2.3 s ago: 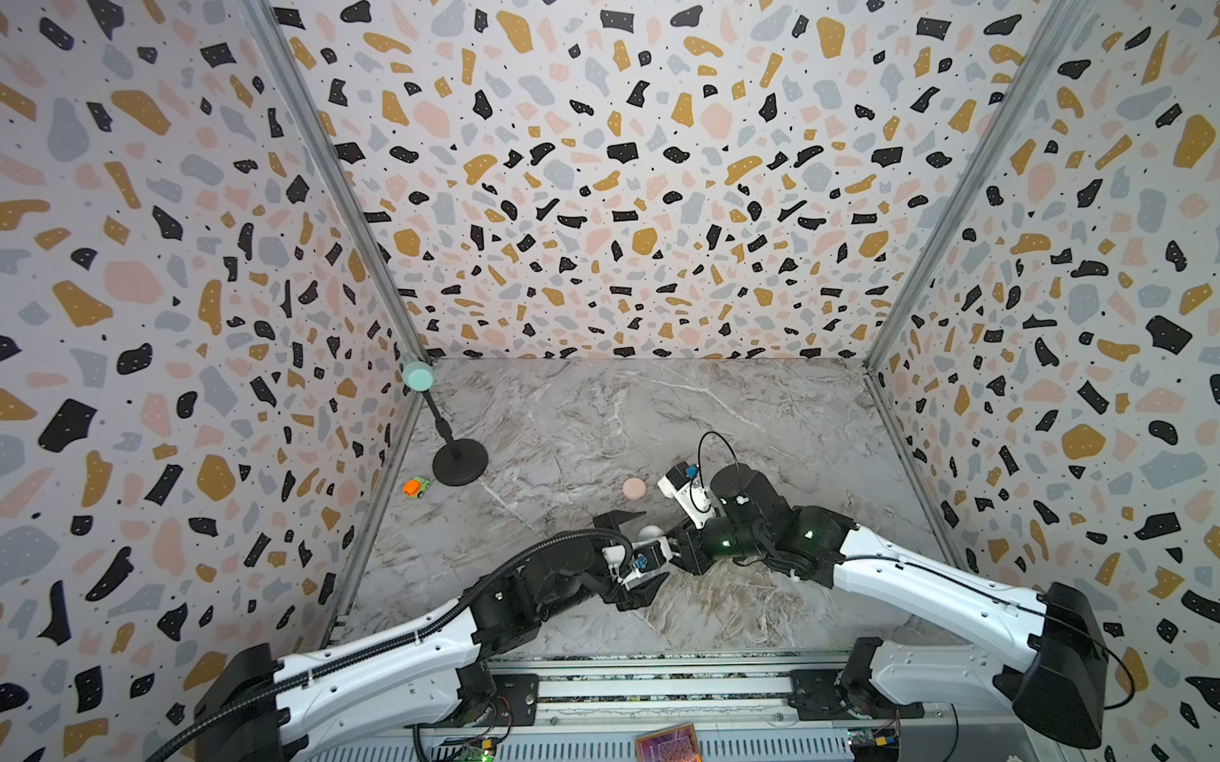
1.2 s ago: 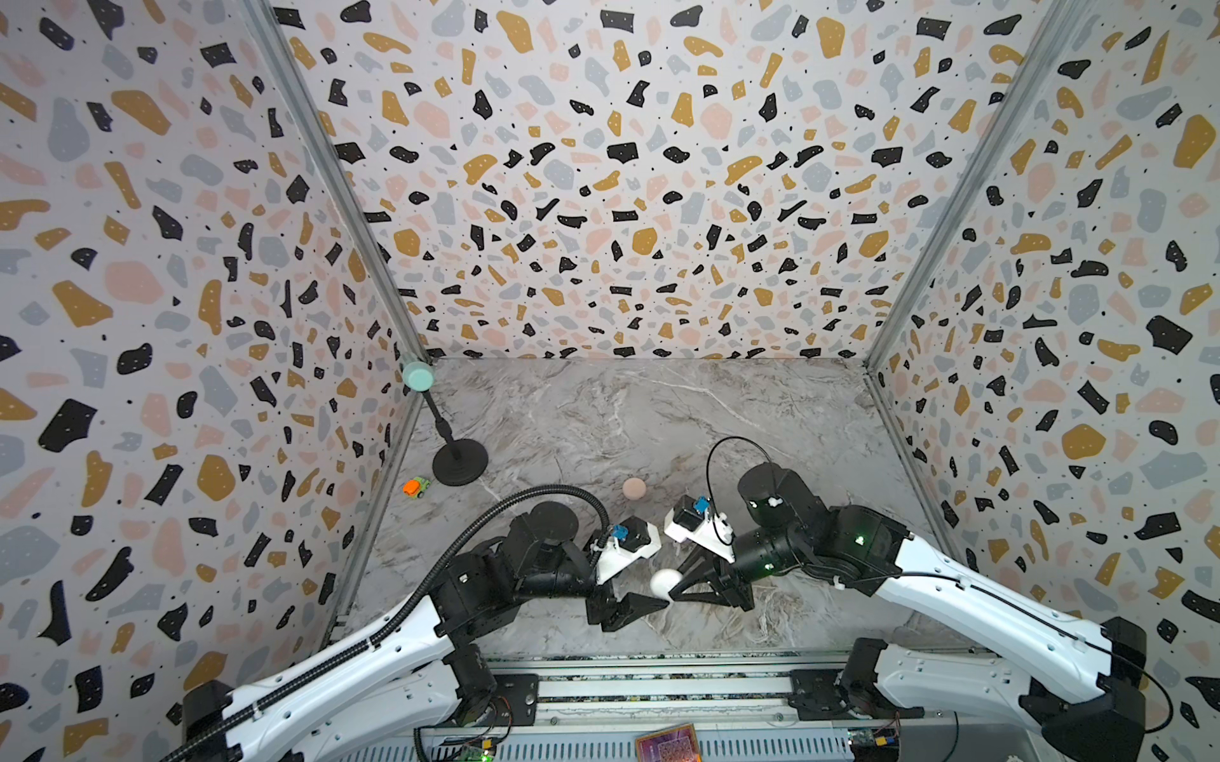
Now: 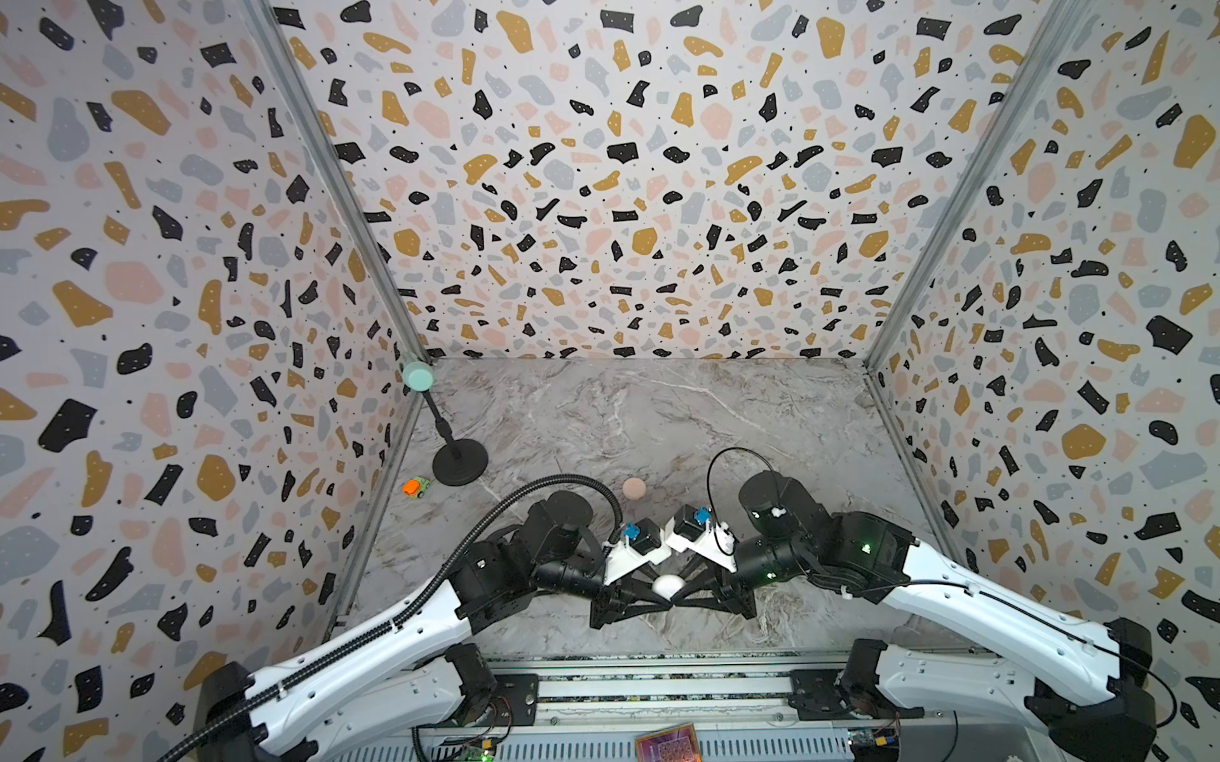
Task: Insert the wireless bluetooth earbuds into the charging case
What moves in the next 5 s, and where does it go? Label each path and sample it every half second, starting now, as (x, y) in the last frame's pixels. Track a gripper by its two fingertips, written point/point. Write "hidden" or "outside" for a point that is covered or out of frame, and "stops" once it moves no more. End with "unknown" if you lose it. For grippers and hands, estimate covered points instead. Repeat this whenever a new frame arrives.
white charging case: (667, 585) (666, 581) (664, 563) (660, 557) (659, 558) (660, 559) (660, 562) (656, 563) (647, 560) (638, 556) (632, 551)
left gripper: (663, 573)/(673, 602) (662, 570)/(671, 596) (660, 554)/(669, 576) (657, 548)/(667, 569) (656, 549)/(665, 571) (656, 549)/(665, 572) (656, 552)/(665, 575) (652, 555)/(662, 577) (644, 556)/(653, 575) (635, 554)/(645, 571) (630, 549)/(641, 564)
right gripper: (669, 600)/(675, 575) (677, 596)/(686, 562) (697, 576)/(715, 522) (687, 569)/(715, 511) (670, 571)/(700, 518) (664, 569)/(691, 522) (663, 567)/(689, 523) (670, 561)/(699, 516) (686, 541)/(726, 497) (706, 515)/(747, 495) (722, 501)/(739, 536)

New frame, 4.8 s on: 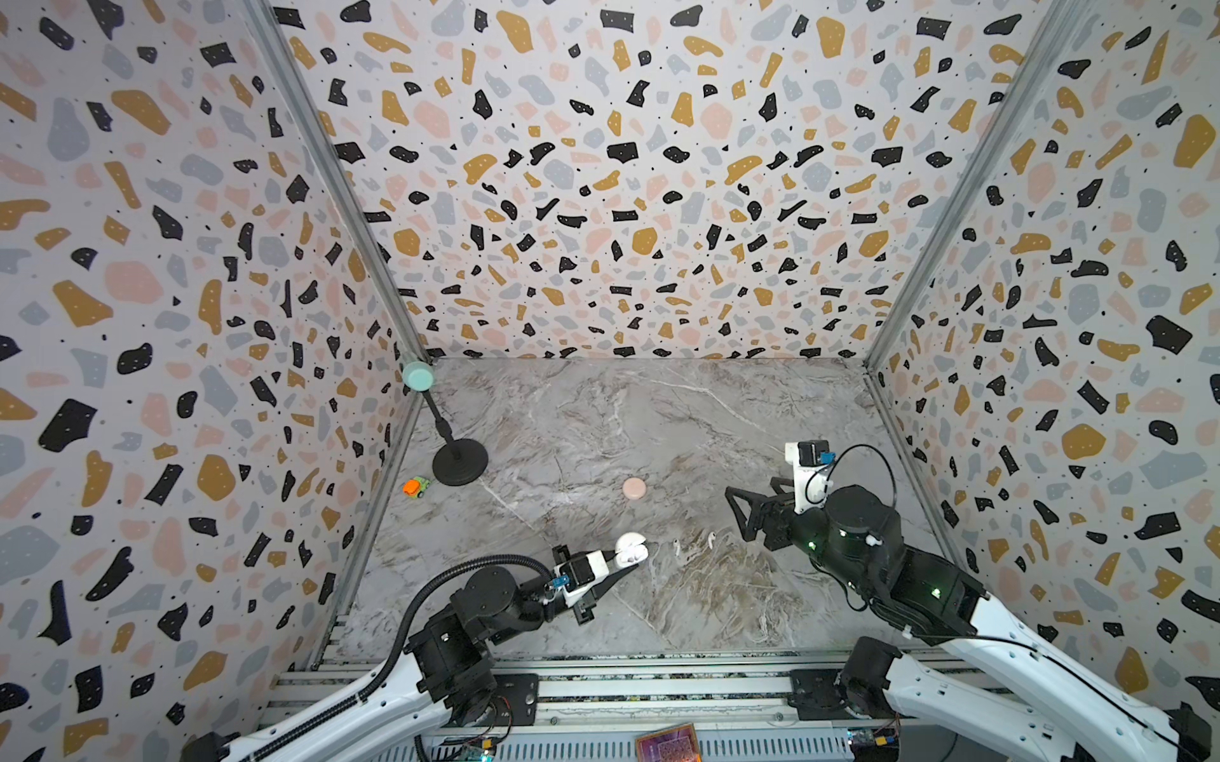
right gripper: (726, 490)/(747, 533) (715, 518)/(726, 541) (715, 535)/(722, 552) (711, 533)/(717, 548) (708, 530)/(714, 546) (707, 530)/(713, 545) (707, 530)/(713, 545) (708, 532)/(714, 547) (711, 534)/(716, 549) stops

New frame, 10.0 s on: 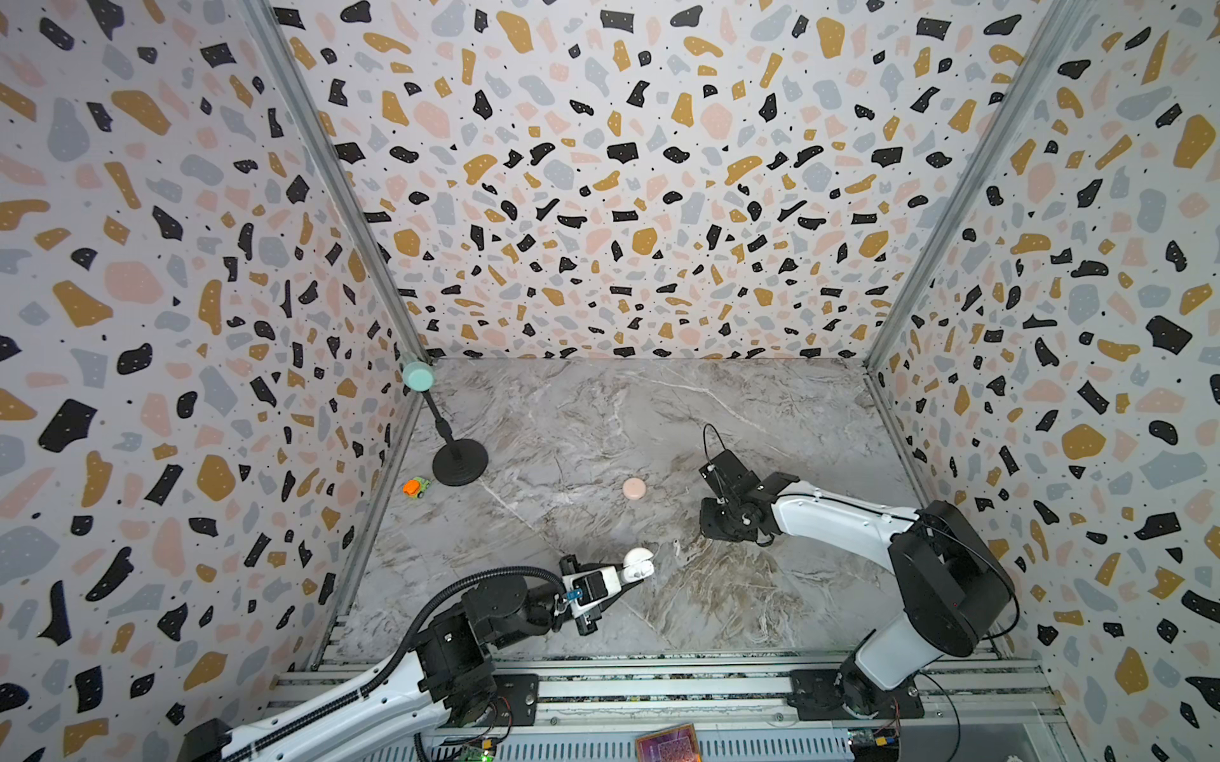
white charging case: (639, 564) (639, 564) (635, 549) (629, 539) (625, 526) stops
white earbud: hidden hidden (698, 511) (684, 509) (663, 512) (642, 518) (635, 518) stops
left gripper: (635, 562)/(644, 577) (635, 562)/(644, 577) (629, 547)/(640, 562) (621, 537)/(637, 552) (618, 524)/(635, 539) stops
right gripper: (701, 530)/(705, 535) (703, 518)/(707, 524) (696, 503)/(700, 509) (682, 501)/(686, 507) (660, 505)/(663, 511) (642, 512)/(644, 518) (633, 514)/(636, 520) (627, 514)/(631, 520) stops

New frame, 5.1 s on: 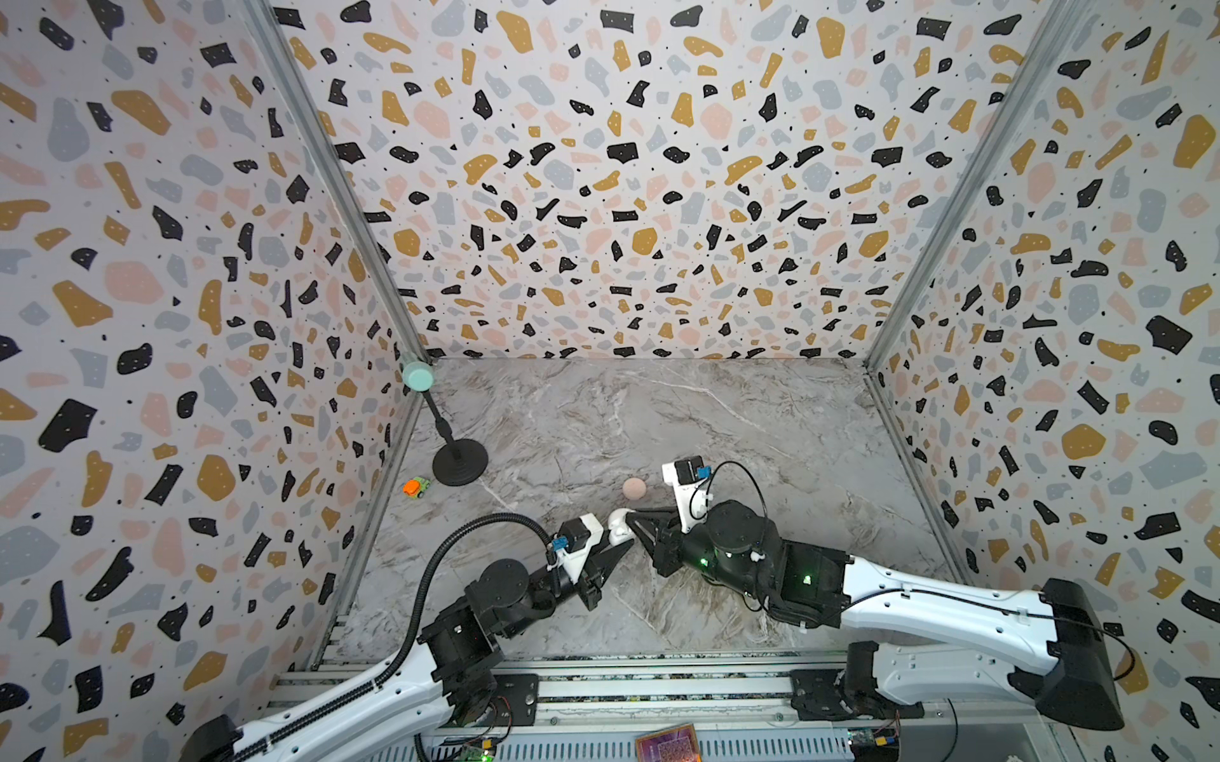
white charging case: (621, 524) (621, 524) (621, 525) (627, 530) (637, 537) (624, 544) (626, 551) stops
white earbud: (625, 520) (623, 524) (624, 526) (631, 532) (640, 539) (628, 546) (629, 552) stops
left gripper: (614, 524)/(633, 539) (614, 524)/(631, 541) (614, 525)/(632, 541) (620, 529)/(636, 545) (629, 535)/(642, 552) (620, 543)/(633, 560) (622, 549)/(635, 565) stops
right gripper: (623, 516)/(627, 522) (623, 520)/(627, 526) (629, 518)/(643, 516) (641, 519)/(661, 526) (652, 524)/(671, 558) (671, 545)/(686, 577) (678, 546)/(689, 570) (677, 538)/(686, 558) (668, 536)/(674, 551) stops

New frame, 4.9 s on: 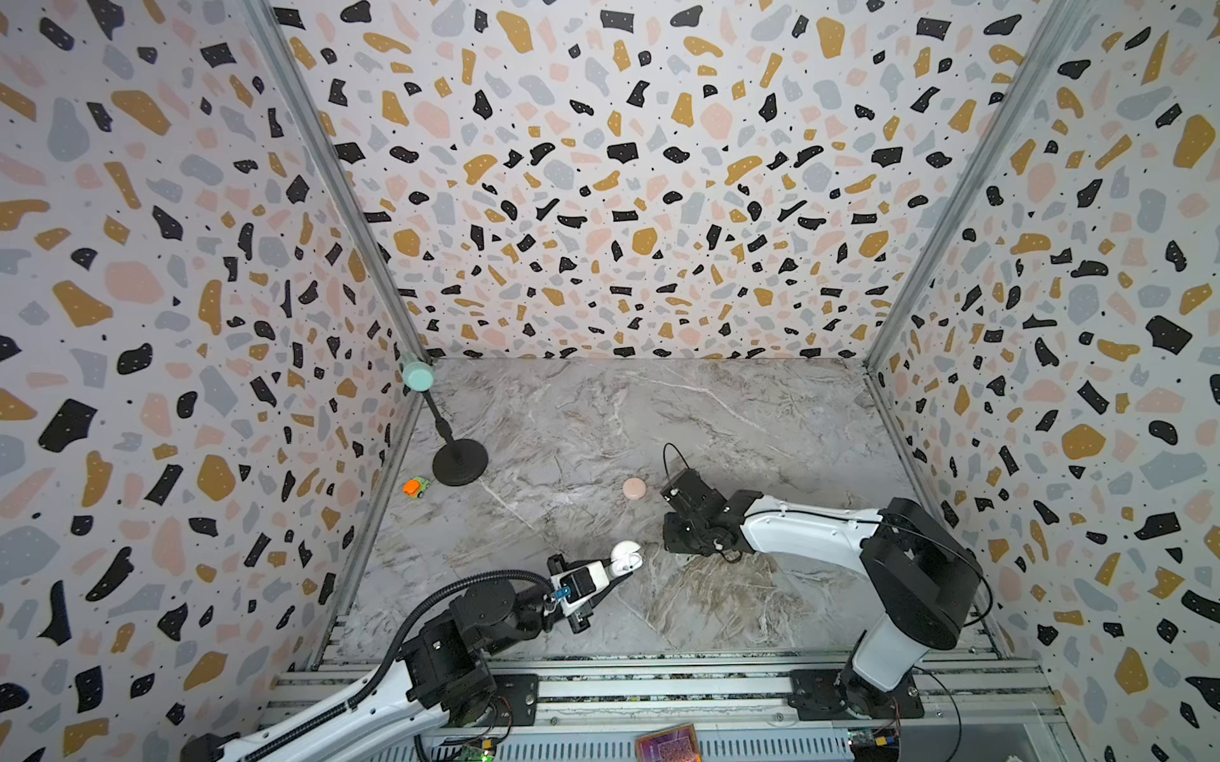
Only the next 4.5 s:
right gripper: (663, 537)/(669, 552) (660, 538)/(666, 553) (658, 539)/(663, 554) (650, 541)/(656, 556) (644, 545)/(652, 560) (639, 547)/(646, 562) (640, 543)/(648, 560) (656, 529)/(666, 546) (652, 533)/(663, 551) (648, 543)/(660, 560)

